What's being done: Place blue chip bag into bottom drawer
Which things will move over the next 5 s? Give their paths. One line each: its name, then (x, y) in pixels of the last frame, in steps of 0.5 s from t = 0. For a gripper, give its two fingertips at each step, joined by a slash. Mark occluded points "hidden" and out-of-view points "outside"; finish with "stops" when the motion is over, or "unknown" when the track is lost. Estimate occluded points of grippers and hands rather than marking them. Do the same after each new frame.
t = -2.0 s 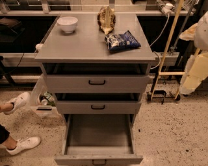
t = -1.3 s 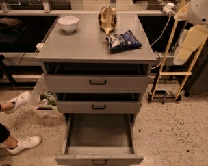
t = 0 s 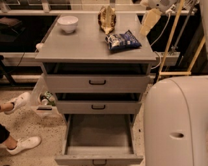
robot gripper: (141, 37)/(141, 4) (137, 36)/(138, 3) (132, 36)/(135, 2) (118, 42)/(125, 12) (110, 47)/(115, 19) (110, 50)/(115, 24) (114, 51)/(121, 25) (110, 53)/(115, 28) (109, 51)/(113, 30) (109, 46)/(112, 31) (110, 41)/(111, 32)

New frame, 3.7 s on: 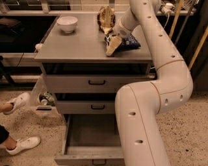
blue chip bag: (122, 41) (122, 41) (122, 40) (125, 35) (136, 24) (146, 16) (149, 18) (152, 21) (152, 33) (147, 36) (138, 58)
robot gripper: (109, 54)/(113, 29) (109, 49)/(113, 30) (109, 44)/(112, 31) (111, 37)/(113, 28) (120, 26)/(122, 15) (127, 19)/(130, 8) (128, 23)/(130, 11) (128, 26)/(131, 14) (127, 39)/(131, 25) (123, 42)/(127, 28) (118, 62)/(120, 49)

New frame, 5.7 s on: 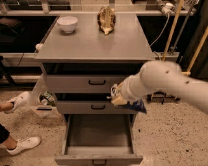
blue chip bag: (127, 100) (124, 117) (123, 118) (119, 125) (115, 131) (112, 136) (110, 137) (103, 144) (101, 146) stops
robot gripper: (112, 102)/(114, 93) (109, 118)/(112, 110) (109, 120)/(112, 112) (107, 126)/(109, 118) (104, 131)/(106, 125) (102, 135)/(104, 129) (100, 136)/(103, 130) (94, 144)/(96, 138) (91, 147)/(94, 141) (91, 147)/(94, 141) (91, 148)/(94, 139)

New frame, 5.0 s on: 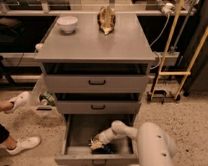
robot gripper: (91, 148)/(94, 139) (93, 153)/(96, 135) (98, 150)/(104, 129) (106, 145)/(115, 121) (110, 141)/(120, 116) (112, 141)/(123, 115) (118, 139)/(130, 112) (125, 145)/(143, 116) (126, 146)/(147, 115) (131, 139)/(153, 107) (143, 123)/(167, 87)

